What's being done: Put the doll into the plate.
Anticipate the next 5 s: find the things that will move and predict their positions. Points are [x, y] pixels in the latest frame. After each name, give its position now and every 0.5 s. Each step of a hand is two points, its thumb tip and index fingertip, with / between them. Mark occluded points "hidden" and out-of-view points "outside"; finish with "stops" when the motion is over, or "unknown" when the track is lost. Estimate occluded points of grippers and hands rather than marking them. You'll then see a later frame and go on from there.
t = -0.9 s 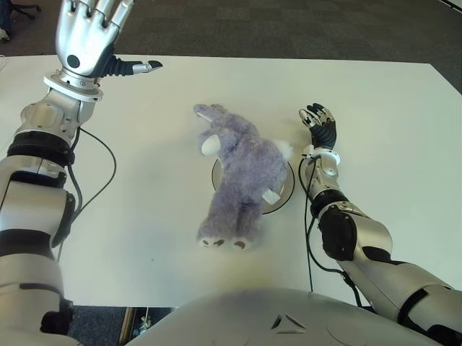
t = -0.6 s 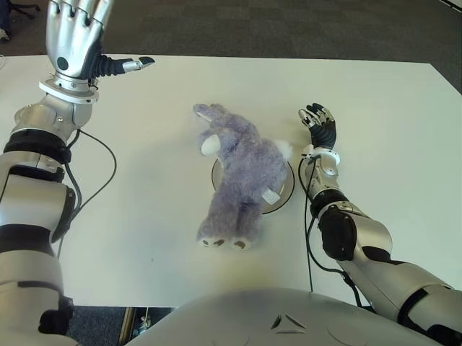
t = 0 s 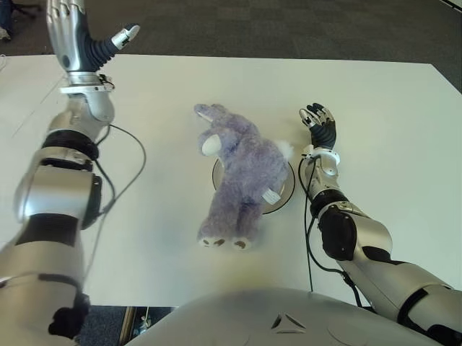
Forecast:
left five-fingered robot hand: [138, 26]/[78, 0] [152, 41]/[123, 36] [164, 101]/[150, 100] [170, 103]/[155, 97] [171, 103]/[155, 97] [182, 107]/[164, 99] [195, 116]/[173, 103] [199, 120]/[178, 104] stops

